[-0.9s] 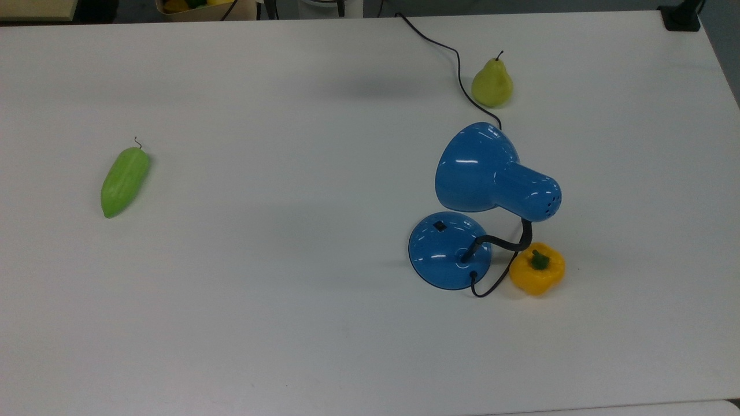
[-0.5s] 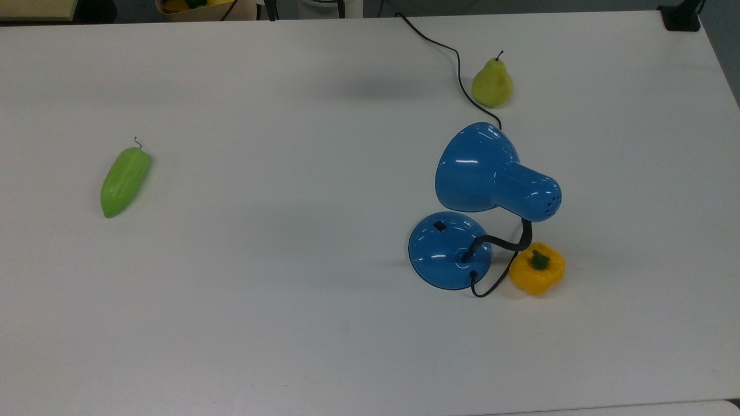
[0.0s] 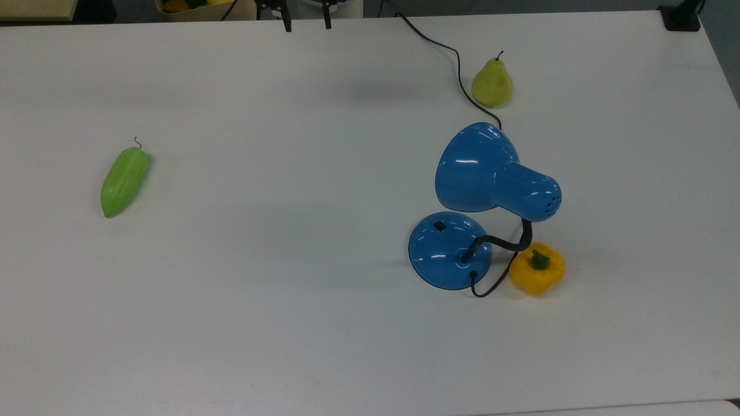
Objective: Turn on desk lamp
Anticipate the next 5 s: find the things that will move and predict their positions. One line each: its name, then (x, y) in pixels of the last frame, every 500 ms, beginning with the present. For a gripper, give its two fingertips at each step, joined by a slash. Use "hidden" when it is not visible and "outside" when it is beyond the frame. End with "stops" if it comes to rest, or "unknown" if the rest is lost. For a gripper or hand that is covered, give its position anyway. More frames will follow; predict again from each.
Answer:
black two-finger robot gripper: (289, 31)/(328, 28) (299, 36)/(319, 34) (307, 40)/(313, 39) (321, 56)/(325, 55) (337, 94)/(341, 93) (368, 128)/(372, 126) (393, 161)/(398, 159) (412, 192)/(416, 190) (431, 210)/(435, 208) (439, 220)/(443, 218) (441, 228)/(446, 226)

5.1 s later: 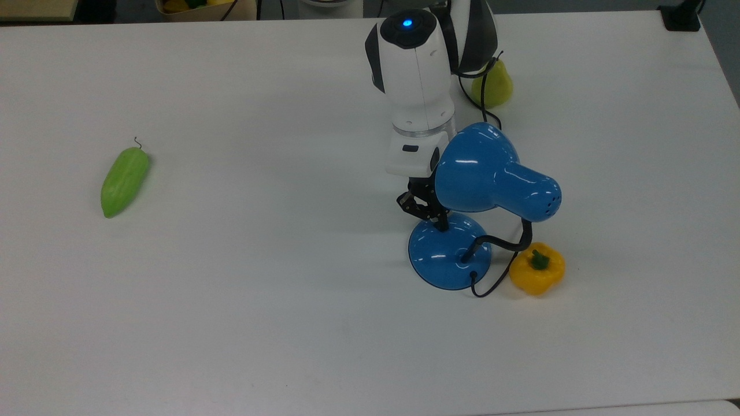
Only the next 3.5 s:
black two-finger robot gripper: (442, 230)/(446, 228) (443, 230)/(447, 228) (443, 231)/(447, 229) (435, 214)/(440, 211) (409, 153)/(416, 151) (363, 88)/(402, 78) (300, 23)/(368, 24) (275, 21)/(344, 23)

